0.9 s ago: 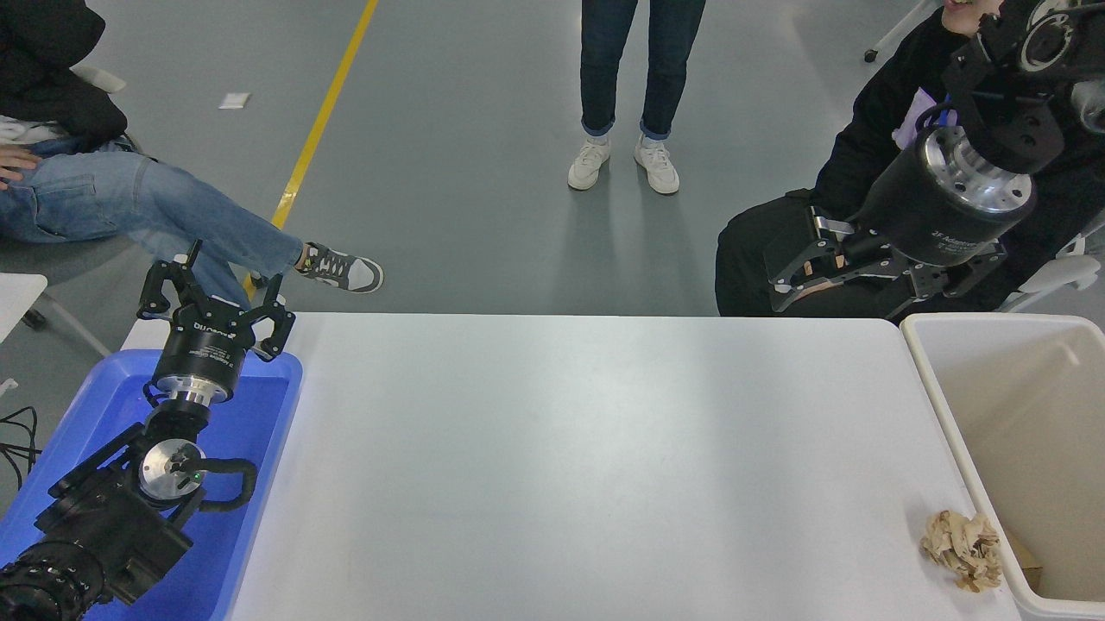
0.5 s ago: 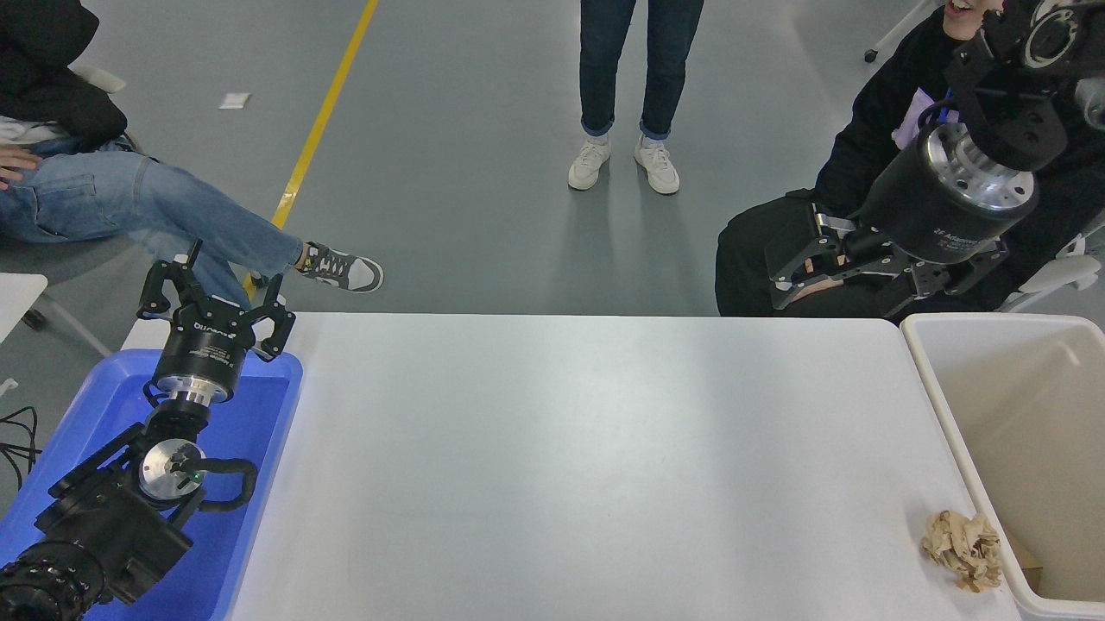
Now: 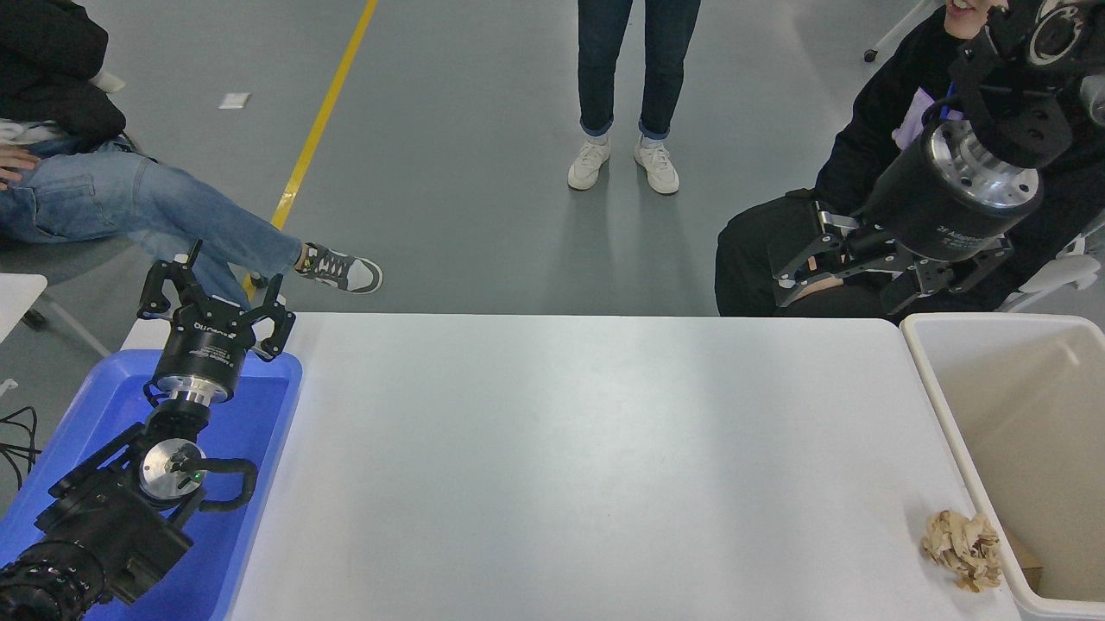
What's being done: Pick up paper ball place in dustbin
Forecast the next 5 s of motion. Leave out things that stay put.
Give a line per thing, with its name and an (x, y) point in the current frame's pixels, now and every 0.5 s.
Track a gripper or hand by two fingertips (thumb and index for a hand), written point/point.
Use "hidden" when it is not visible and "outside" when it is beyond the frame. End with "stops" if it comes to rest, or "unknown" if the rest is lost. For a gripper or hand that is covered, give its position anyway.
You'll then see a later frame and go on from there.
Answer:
crumpled brown paper ball: (962, 550) (962, 550) (962, 550) (962, 550) (962, 550) (962, 550) (962, 550) (962, 550) (963, 556) (962, 565) (953, 582)
left hand of person in black hoodie (image left): (812, 281)/(787, 300) outside (810, 273)/(787, 297) (811, 268)/(786, 296) (813, 266)/(787, 295) (813, 265)/(788, 294) (819, 253)/(797, 275) (856, 209)/(844, 231) (863, 204)/(849, 223) (868, 198)/(851, 215) (861, 203)/(842, 218)
right hand of person in black hoodie (image right): outside outside (808, 274)/(791, 300) (808, 271)/(790, 300) (809, 269)/(790, 300) (810, 269)/(791, 300) (808, 264)/(791, 293) (801, 276)/(810, 290) (792, 268)/(798, 284) (782, 268)/(791, 281) (777, 271)/(788, 280)
robot's right gripper: (787, 300)/(886, 309) (788, 308)/(887, 316) (801, 314)/(900, 324) (905, 346)/(1004, 370) (1003, 437)/(1102, 463) (990, 505)/(1081, 534) (962, 510)/(1045, 543) (943, 521)/(1022, 554) (932, 534)/(1004, 565) (943, 552)/(977, 567) (951, 581)/(951, 581)

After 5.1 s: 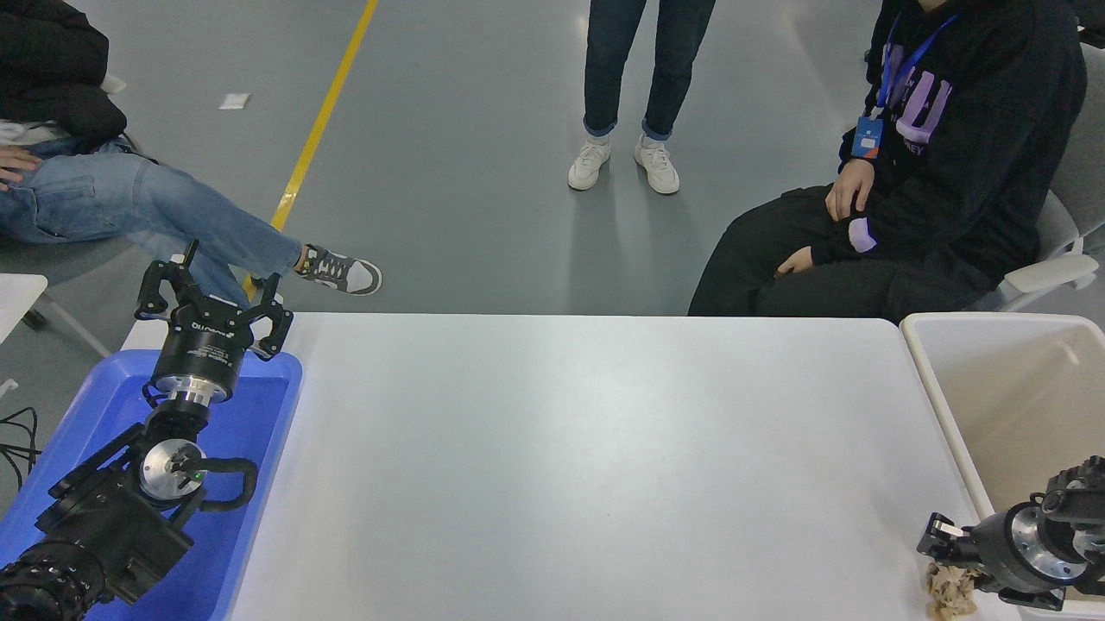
crumpled brown paper ball: (951, 585) (950, 542) (879, 420) (857, 312) (926, 308) (1067, 322) hidden (1100, 426) (1089, 433) (1079, 438) hidden
robot's right gripper: (951, 581)/(951, 581) (950, 546)/(950, 546) (871, 432)/(871, 432) (840, 306)/(840, 306) (880, 294)/(880, 294) (1067, 320)/(1067, 320) outside outside (1084, 411)/outside (1091, 393)/outside (1086, 407)/outside

